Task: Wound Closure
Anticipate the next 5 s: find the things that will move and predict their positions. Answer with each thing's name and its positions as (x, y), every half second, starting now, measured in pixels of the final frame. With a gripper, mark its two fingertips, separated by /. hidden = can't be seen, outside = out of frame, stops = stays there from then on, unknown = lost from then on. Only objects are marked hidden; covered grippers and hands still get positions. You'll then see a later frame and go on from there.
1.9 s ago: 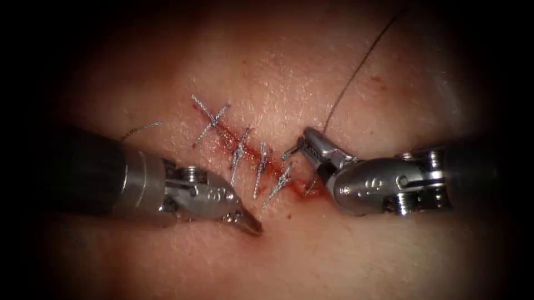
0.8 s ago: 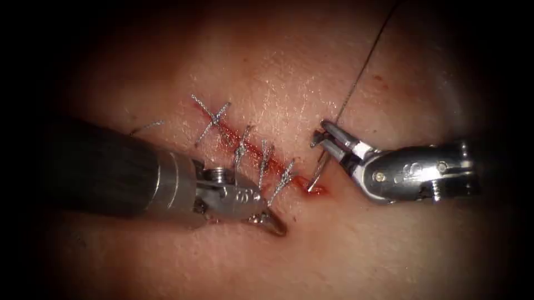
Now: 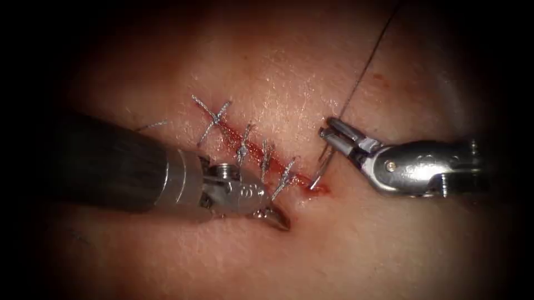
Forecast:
curved metal needle: (326, 159) (314, 169) (297, 187) (285, 219) (291, 206) (297, 200) (296, 201) (282, 244) (279, 239) (266, 124) hidden
long suture thread: (371, 58) (361, 61) (360, 72) (360, 79) (361, 73) (367, 71) (375, 87) (369, 109) (365, 114) (347, 111) (321, 101)
left gripper: (290, 223)/(288, 230) (285, 224)/(282, 231) (276, 226)/(272, 232) (275, 224)/(271, 231) (275, 194)/(255, 246) (297, 204)/(283, 238) (298, 217)/(291, 235) (284, 276)/(274, 287) (289, 274)/(279, 292) (288, 161)/(281, 185) (272, 32)/(267, 53)
right gripper: (329, 120)/(321, 132) (317, 125)/(310, 136) (295, 146)/(289, 156) (281, 177)/(278, 187) (315, 157)/(305, 196) (334, 159)/(325, 198) (344, 163)/(335, 203) (344, 166)/(334, 207) (342, 169)/(332, 209) (343, 177)/(327, 222) (333, 179)/(311, 224)

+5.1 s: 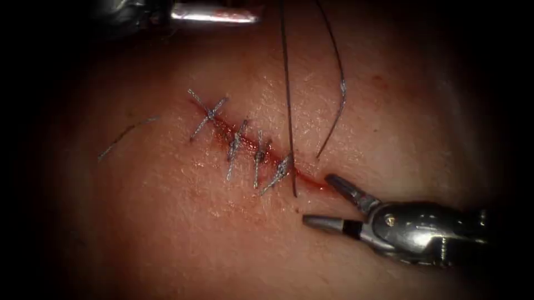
curved metal needle: hidden (217, 7) (196, 13) (194, 21) (190, 55) (180, 98) (130, 60) (125, 57) (142, 71) stops
long suture thread: (313, 96) (309, 96) (305, 96) (303, 97) (297, 111) (283, 138) (266, 123) (261, 118) (263, 119) (269, 128) (277, 142)
left gripper: (263, 0)/(257, 17) (250, 29)/(248, 57) (236, 43)/(233, 71) (236, 54)/(231, 83) (228, 94)/(225, 123) (204, 139)/(202, 165) (149, 95)/(147, 120) (144, 90)/(143, 114) (163, 103)/(162, 126) (163, 103)/(162, 126) (167, 107)/(166, 130)
right gripper: (327, 178)/(303, 219) (309, 172)/(286, 212) (294, 173)/(270, 213) (289, 188)/(282, 199) (292, 219)/(286, 229) (285, 254)/(275, 272) (316, 235)/(294, 282) (314, 206)/(289, 259) (296, 177)/(273, 223) (299, 218)/(290, 237) (290, 262)/(285, 273)

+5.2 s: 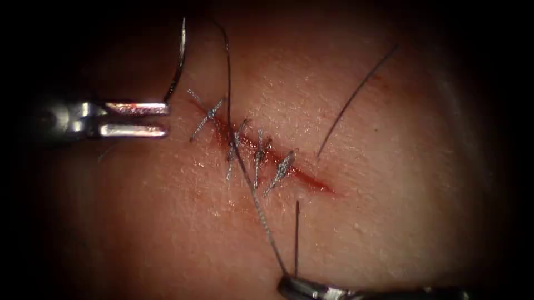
curved metal needle: (145, 76) (137, 81) (129, 85) (121, 90) (120, 113) (120, 137) (119, 160) stops
long suture thread: (279, 148) (266, 150) (252, 152) (238, 154) (235, 150) (232, 146) (229, 142) (227, 140) (225, 138) (226, 134) (227, 130)
left gripper: (169, 108)/(168, 132) (159, 111)/(157, 133) (149, 114)/(147, 135) (139, 117)/(137, 137) (161, 142)/(160, 185) (184, 167)/(182, 234) (206, 192)/(205, 283) (209, 181)/(209, 271) (215, 178)/(216, 253) (234, 202)/(233, 213) (247, 190)/(247, 200)
right gripper: (285, 277)/(279, 288) (313, 262)/(301, 289) (342, 247)/(323, 291) (370, 232)/(345, 292) (364, 234)/(338, 294) (357, 236)/(331, 296) (350, 238)/(324, 298) (345, 238)/(319, 298) (340, 238)/(314, 298) (337, 221)/(310, 283) (333, 172)/(306, 234)

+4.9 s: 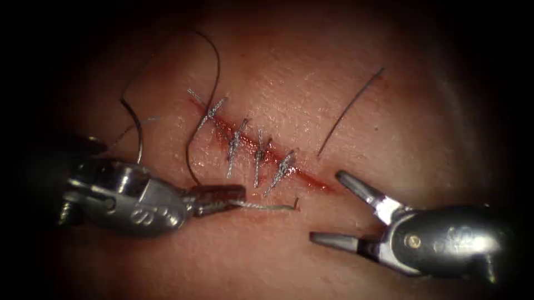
curved metal needle: (119, 160) (119, 160) (120, 161) (121, 162) (122, 163) (122, 163) (123, 168) (125, 176) stops
long suture thread: (227, 131) (231, 128) (238, 128) (243, 132) (246, 135) (247, 137) (251, 148) (261, 161) (271, 157) (278, 152) (274, 151)
left gripper: (244, 192)/(244, 202) (265, 188)/(264, 198) (257, 157)/(255, 207) (234, 109)/(230, 203) (241, 89)/(233, 141) (242, 94)/(238, 123) (222, 130)/(220, 140) (220, 157)/(218, 168) (248, 140)/(247, 151) (277, 127)/(276, 138) (286, 140)/(284, 149)
right gripper: (338, 174)/(310, 238) (304, 181)/(288, 220) (299, 199)/(292, 218) (315, 215)/(310, 226) (317, 220)/(313, 233) (315, 221)/(310, 234) (337, 215)/(327, 250) (382, 185)/(370, 232) (345, 166)/(342, 179) (256, 183)/(254, 196) (225, 173)/(219, 197)

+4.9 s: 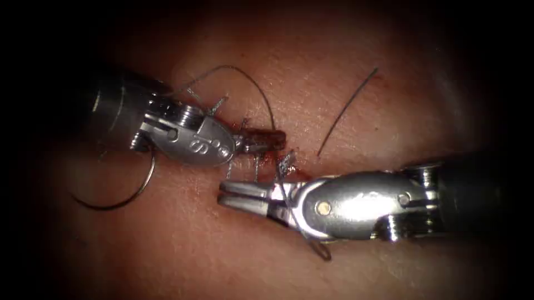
curved metal needle: (125, 178) (126, 179) (130, 192) (123, 181) (122, 179) (123, 178) (124, 179) (126, 185) stops
long suture thread: (275, 152) (271, 143) (275, 157) (261, 141) (264, 138) (271, 138) (279, 139) (292, 144) (303, 143) (298, 145) (296, 142)
left gripper: (285, 136)/(284, 145) (286, 155)/(285, 165) (260, 197)/(259, 207) (253, 142)/(249, 155) (262, 133)/(259, 146) (276, 135)/(273, 147) (292, 139)/(289, 149) (315, 148)/(313, 157) (323, 145)/(322, 155) (312, 157)/(311, 166) (307, 158)/(306, 168)
right gripper: (221, 185)/(219, 199) (242, 123)/(222, 190) (279, 111)/(251, 163) (264, 137)/(237, 185) (262, 142)/(239, 185) (264, 142)/(245, 179) (278, 140)/(260, 172) (339, 125)/(310, 160) (368, 110)/(334, 141) (355, 105)/(320, 132) (330, 106)/(318, 117)

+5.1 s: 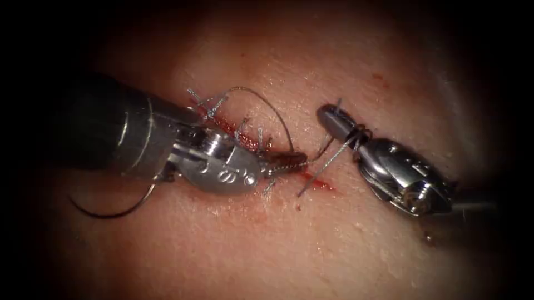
curved metal needle: (124, 187) (118, 181) (143, 165) (188, 104) (205, 85) (211, 76) (210, 76) (171, 121) (146, 158) (137, 183) (132, 195)
long suture thread: (296, 142) (263, 108) (275, 71) (300, 75) (311, 82) (311, 90) (308, 102) (308, 104) (302, 117) (292, 137) (284, 150)
left gripper: (306, 157)/(305, 167) (290, 66)/(290, 74) outside outside outside outside outside (286, 0)/(284, 9) (284, 44)/(281, 53) (280, 117)/(278, 126) (288, 154)/(285, 163)
right gripper: (325, 107)/(319, 113) (318, 148)/(311, 155) (288, 166)/(280, 172) (275, 211)/(265, 216) (269, 223)/(260, 229) (270, 234)/(255, 249) (270, 248)/(245, 278) (302, 247)/(269, 292) (313, 205)/(287, 243) (305, 136)/(294, 155) (295, 109)/(291, 122)

